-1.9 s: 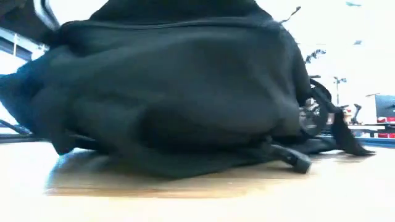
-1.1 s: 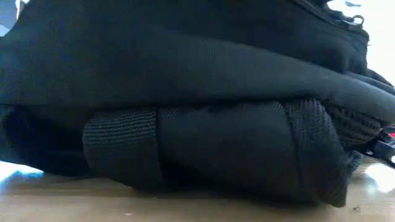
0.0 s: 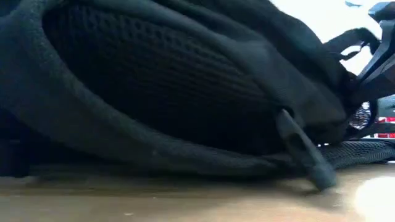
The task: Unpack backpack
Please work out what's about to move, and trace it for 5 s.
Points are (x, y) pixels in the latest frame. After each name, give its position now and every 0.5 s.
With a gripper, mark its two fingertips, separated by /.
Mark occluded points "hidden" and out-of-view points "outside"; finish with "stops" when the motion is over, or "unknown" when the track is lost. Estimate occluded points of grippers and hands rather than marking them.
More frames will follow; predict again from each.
black backpack: (157, 77) (160, 86) (185, 106) (182, 104) (173, 109) (175, 109) (180, 108) (163, 107) (131, 105) (139, 106) (139, 106)
robot's left gripper: outside (90, 39)/(90, 39) (75, 71)/(78, 74) (100, 46)/(101, 46) (54, 82)/(54, 82) (65, 76)/(65, 76) (76, 91)/(76, 91) (84, 86)/(84, 86) (74, 82)/(74, 82) (73, 56)/(73, 56) (98, 1)/(98, 1)
robot's right gripper: (351, 108)/(351, 108) (362, 56)/(354, 54) outside (306, 60)/(305, 51) (330, 102)/(329, 90) (333, 112)/(329, 100) (266, 114)/(260, 103) (281, 105)/(280, 95) (174, 110)/(178, 108) (251, 112)/(249, 110) (303, 101)/(302, 102)

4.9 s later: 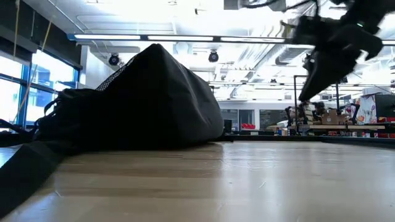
robot's left gripper: outside (128, 6)/(128, 6) (109, 24)/(109, 24) (103, 17)/(103, 17) (94, 18)/(94, 18) (106, 41)/(106, 41) (106, 42)/(106, 42) (85, 34)/(85, 34) stops
robot's right gripper: (301, 103)/(299, 103) (292, 71)/(290, 75) (285, 73)/(284, 76) (288, 89)/(288, 92) (315, 60)/(312, 65) (317, 43)/(313, 48) (315, 51)/(312, 55) stops

